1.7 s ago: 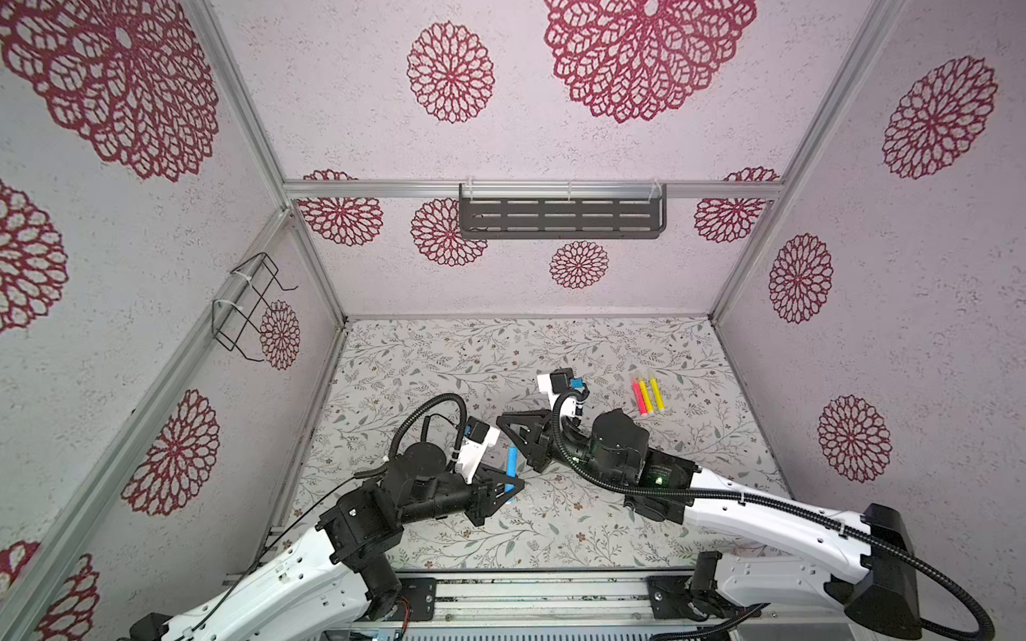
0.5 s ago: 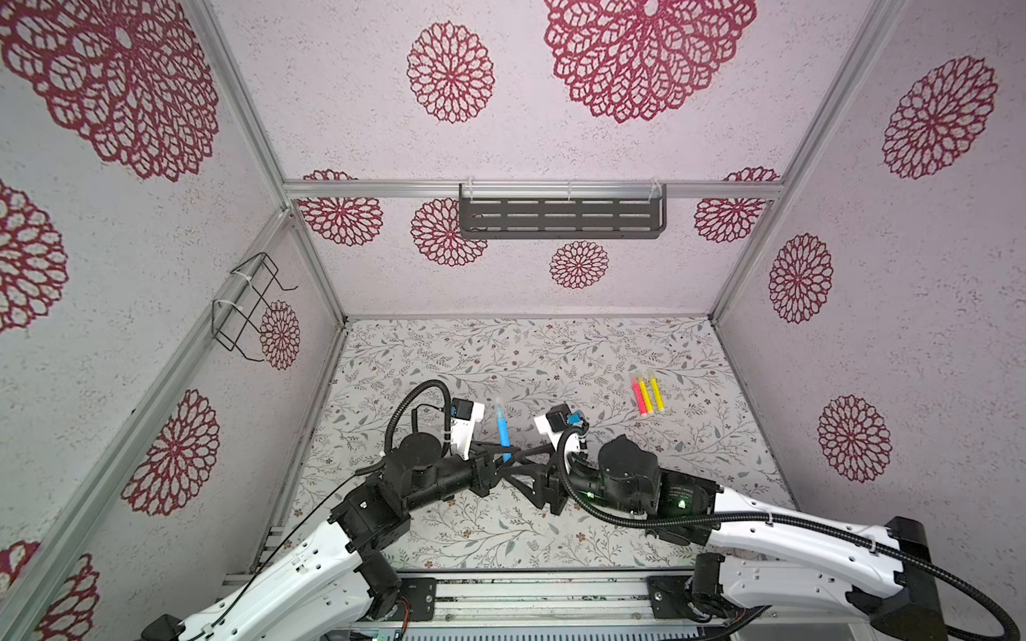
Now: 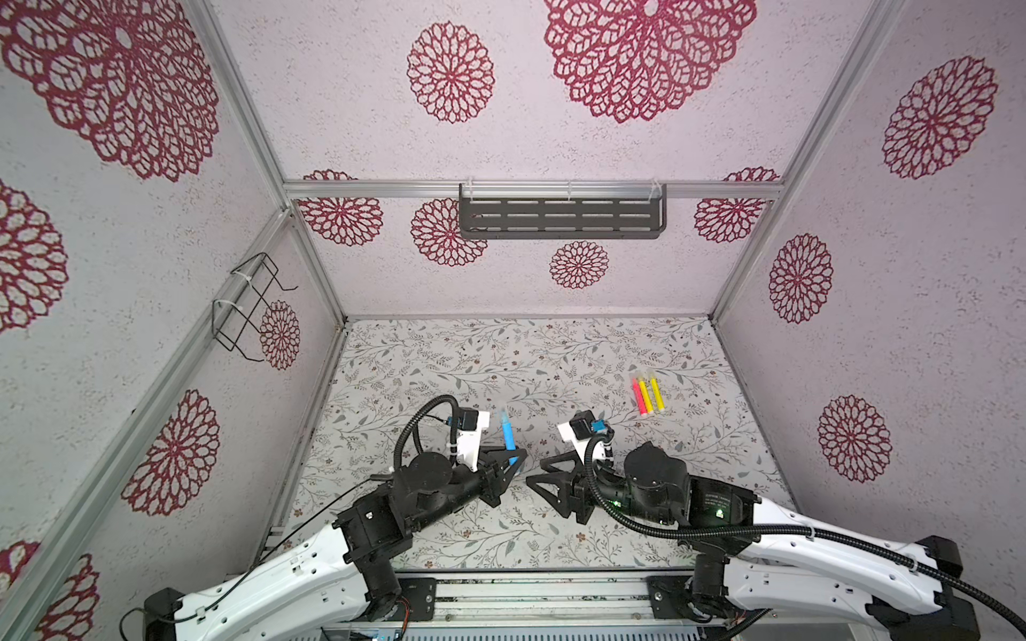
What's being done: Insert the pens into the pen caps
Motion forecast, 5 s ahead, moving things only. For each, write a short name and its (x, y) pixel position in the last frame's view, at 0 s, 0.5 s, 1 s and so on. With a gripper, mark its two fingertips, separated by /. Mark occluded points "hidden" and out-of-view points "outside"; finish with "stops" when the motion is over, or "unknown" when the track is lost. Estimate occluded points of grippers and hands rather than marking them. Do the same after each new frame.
blue pen with clear cap: (510, 436) (525, 447) (536, 452) (541, 451) (553, 454) (583, 447) (609, 441) (616, 425) (624, 410) stops
left gripper: (518, 450)/(524, 457) (527, 459)/(535, 466) (534, 463)/(544, 470) (536, 461)/(549, 470) (524, 455)/(547, 466) (459, 444)/(487, 447) (436, 445)/(467, 447) (447, 448)/(477, 451) (459, 450)/(487, 455) stops
right gripper: (526, 479)/(540, 462) (529, 461)/(540, 446) (531, 452)/(540, 440) (533, 452)/(542, 444) (540, 447)/(548, 441) (572, 437)/(583, 434) (603, 444)/(616, 442) (610, 425)/(623, 425) (617, 407)/(630, 407) (617, 401)/(632, 400) (616, 395)/(635, 394)

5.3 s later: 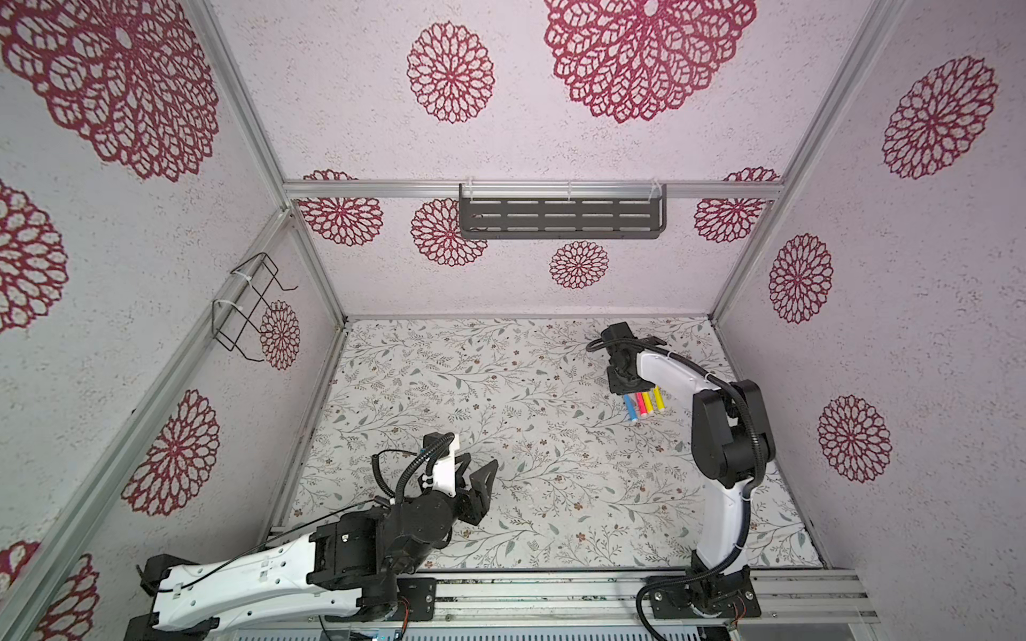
left gripper: (467, 454)/(495, 462) (438, 429)/(483, 429) (404, 410)/(456, 405) (378, 419)/(436, 409) (357, 435)/(417, 422) (344, 446)/(402, 427) (346, 448)/(403, 429) (340, 449)/(398, 427) (348, 438)/(403, 419) (354, 422)/(408, 404) (341, 414)/(392, 394)
right gripper: (616, 391)/(636, 389) (615, 380)/(647, 380) (622, 377)/(656, 377) (648, 401)/(695, 408) (674, 432)/(733, 447) (678, 444)/(739, 461) (685, 444)/(744, 464) (695, 439)/(749, 463) (694, 436)/(748, 458) (690, 431)/(746, 450) (687, 427)/(741, 444)

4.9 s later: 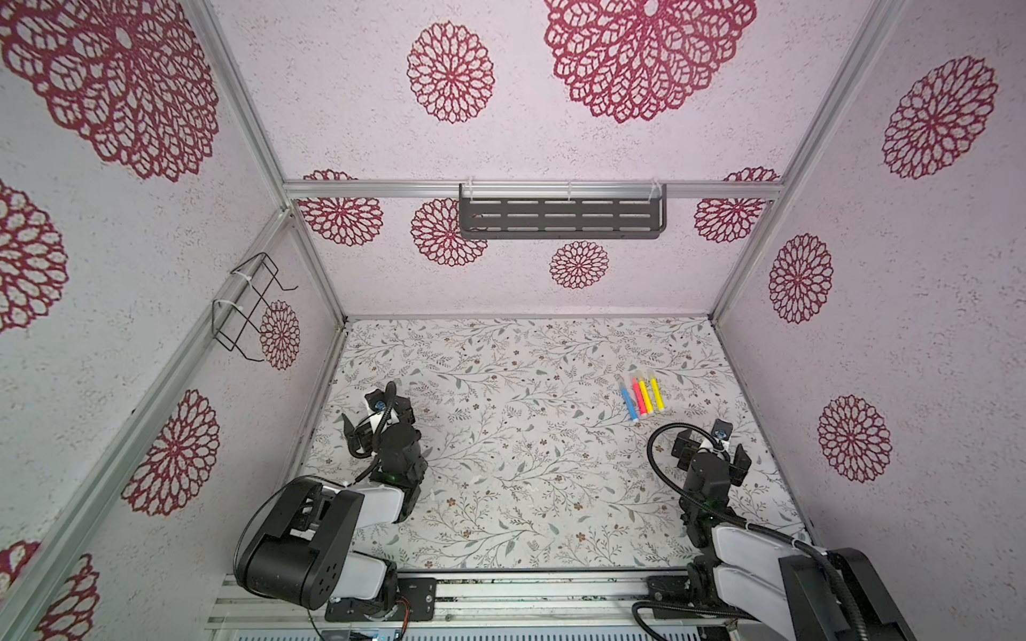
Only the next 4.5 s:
left gripper: (343, 413)/(396, 394) (337, 415)/(382, 394) (349, 406)/(395, 394) (358, 396)/(401, 392) (355, 385)/(392, 383) stops
right gripper: (688, 428)/(742, 445) (686, 425)/(736, 441) (668, 405)/(719, 412) stops

